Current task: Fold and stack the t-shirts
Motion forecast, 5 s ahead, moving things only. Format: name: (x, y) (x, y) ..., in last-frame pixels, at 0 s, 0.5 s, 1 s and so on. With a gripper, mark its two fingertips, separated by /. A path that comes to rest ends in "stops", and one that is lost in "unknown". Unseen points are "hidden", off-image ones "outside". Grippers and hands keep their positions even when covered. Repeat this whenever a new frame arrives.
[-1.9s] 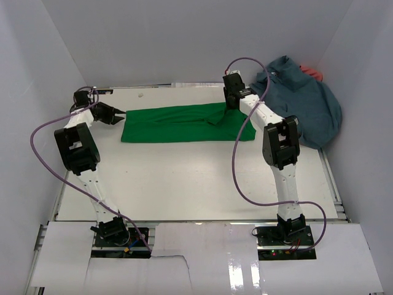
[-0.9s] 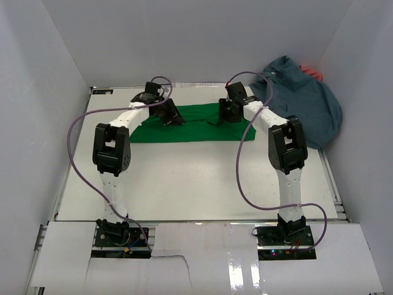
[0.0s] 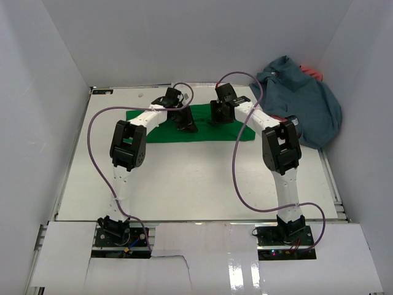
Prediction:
green t-shirt: (189, 124) (189, 124) (190, 126) (192, 130) (194, 133) stops
robot's left gripper: (195, 131)/(198, 130) (196, 134)/(200, 133) (198, 137)/(201, 136) (198, 141)/(201, 140) (198, 146)/(201, 145) (202, 149)/(205, 148) (214, 121)/(217, 120) (216, 135)/(220, 134) (218, 130)/(222, 129) (214, 126)/(217, 126) (210, 125)/(213, 125)
robot's right gripper: (214, 123)/(223, 123) (211, 125)/(220, 125) (208, 123)/(217, 123) (205, 114)/(213, 114) (205, 106)/(212, 109) (212, 99)/(220, 101) (233, 127)/(243, 127) (242, 141)/(242, 141) (249, 145)/(249, 145) (252, 148)/(252, 148) (254, 148)/(254, 148)

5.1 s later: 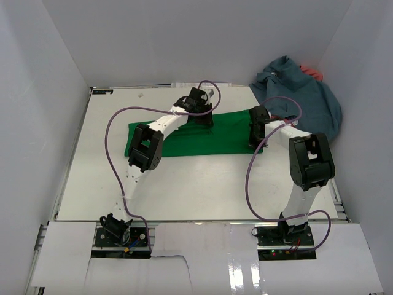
green t-shirt: (196, 135) (198, 135) (199, 135) (199, 135) (199, 135) (199, 135) (199, 135) (197, 135) (195, 139) (193, 144) (197, 152)
robot's left gripper: (210, 125)/(213, 125) (210, 124)/(213, 124) (212, 116)/(217, 117) (176, 103)/(183, 102) (153, 111)/(153, 111) (151, 123)/(151, 123) (148, 131)/(148, 131) (146, 135)/(146, 135) (150, 153)/(150, 153) (161, 167)/(161, 167) (176, 189)/(176, 189)
robot's right gripper: (255, 148)/(255, 148) (257, 146)/(257, 146) (257, 142)/(257, 142) (256, 140)/(256, 140) (255, 140)/(255, 140) (255, 140)/(255, 140) (255, 140)/(255, 140) (253, 134)/(253, 134) (248, 124)/(248, 124) (239, 114)/(239, 114) (230, 109)/(230, 109)

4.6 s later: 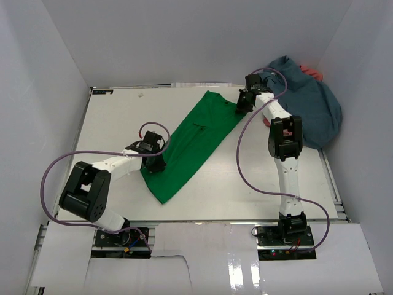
green t-shirt: (193, 146) (199, 155) (201, 160) (201, 162) (201, 162) (201, 162) (201, 162) (201, 160) (202, 158) (204, 153) (207, 148)
robot's left gripper: (164, 171)/(164, 171) (179, 196)/(179, 196) (186, 207)/(186, 207) (189, 194)/(189, 194) (185, 137)/(185, 137) (195, 143)/(195, 143) (196, 144)/(196, 144) (195, 151)/(195, 151) (198, 146)/(198, 146) (199, 135)/(199, 135) (198, 132)/(198, 132)
robot's right gripper: (236, 112)/(236, 112) (228, 108)/(228, 108) (223, 105)/(223, 105) (223, 94)/(223, 94) (228, 110)/(228, 110) (222, 161)/(222, 161) (218, 166)/(218, 166) (217, 164)/(217, 164) (217, 160)/(217, 160) (222, 149)/(222, 149) (223, 144)/(223, 144)

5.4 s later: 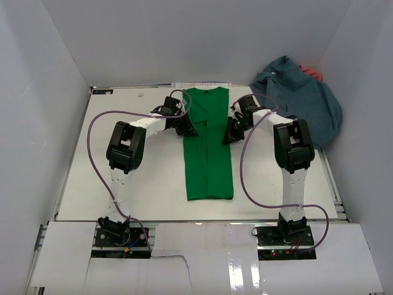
robot's left gripper: (197, 135)/(197, 135) (198, 133)/(198, 133) (197, 133)/(201, 131) (190, 129)/(195, 126) (177, 185)/(183, 183) (183, 183)/(189, 180) (183, 185)/(189, 182) (184, 188)/(191, 186) (188, 191)/(191, 190) (191, 192)/(191, 192) (191, 193)/(191, 193)
robot's right gripper: (223, 143)/(223, 143) (223, 144)/(223, 144) (219, 143)/(224, 144) (226, 139)/(232, 139) (233, 187)/(242, 188) (227, 191)/(236, 192) (228, 196)/(228, 196) stops

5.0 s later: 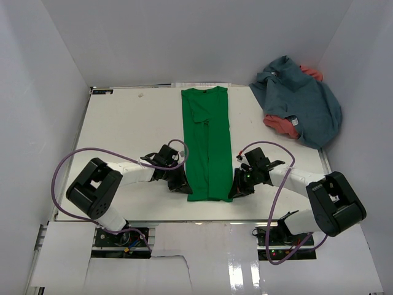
green t-shirt: (207, 144) (206, 145) (206, 145) (206, 145) (206, 145) (206, 145) (206, 141) (204, 135) (204, 130) (204, 128) (203, 126)
robot's left gripper: (191, 193)/(191, 193) (188, 194)/(188, 194) (185, 194)/(185, 194) (185, 194)/(185, 194) (184, 195)/(184, 195) (184, 192)/(184, 192) (185, 178)/(185, 178) (186, 165)/(186, 165) (185, 148)/(185, 148) (187, 140)/(187, 140) (186, 127)/(186, 127)
robot's right gripper: (229, 197)/(229, 197) (231, 196)/(231, 196) (231, 196)/(231, 196) (231, 198)/(231, 198) (232, 198)/(232, 198) (231, 194)/(231, 194) (229, 185)/(229, 185) (226, 173)/(226, 173) (225, 162)/(225, 162) (221, 151)/(221, 151) (222, 138)/(222, 138)

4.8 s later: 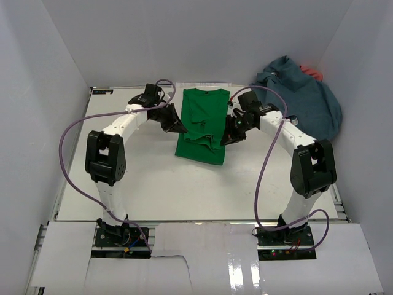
robot's left gripper: (186, 131)/(186, 131) (185, 123)/(185, 123) (185, 119)/(185, 119) (184, 115)/(184, 115) (184, 120)/(184, 120) (183, 118)/(185, 117) (182, 113)/(183, 112) (177, 111)/(178, 110) (170, 110)/(171, 109) (179, 131)/(180, 130) (192, 132)/(192, 132)
robot's right gripper: (221, 144)/(221, 144) (222, 134)/(222, 134) (223, 128)/(223, 128) (222, 124)/(222, 124) (221, 126)/(221, 126) (221, 124)/(222, 125) (220, 119)/(225, 121) (222, 114)/(226, 118) (223, 108)/(227, 111) (209, 126)/(209, 126) (199, 134)/(199, 134)

